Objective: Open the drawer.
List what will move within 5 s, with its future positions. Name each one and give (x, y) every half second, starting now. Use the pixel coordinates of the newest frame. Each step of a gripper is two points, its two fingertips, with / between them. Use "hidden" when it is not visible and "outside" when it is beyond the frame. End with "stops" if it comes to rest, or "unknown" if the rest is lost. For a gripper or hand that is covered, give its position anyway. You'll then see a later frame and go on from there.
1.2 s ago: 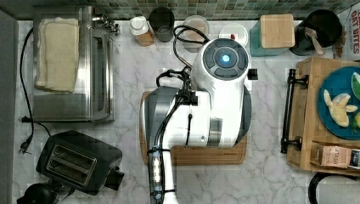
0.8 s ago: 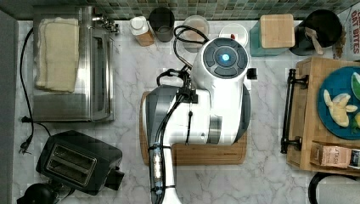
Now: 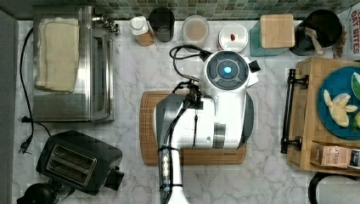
gripper: (229, 99)/(202, 90) (246, 105)/(220, 97) (276, 105)/(251, 95) (302, 111)/(274, 105) (303, 104)/(277, 101) (297, 109)/(271, 107) (299, 105)/(273, 104) (300, 104)/(275, 103) (297, 101)/(272, 99) (294, 109)/(270, 106) (291, 118)/(269, 113)

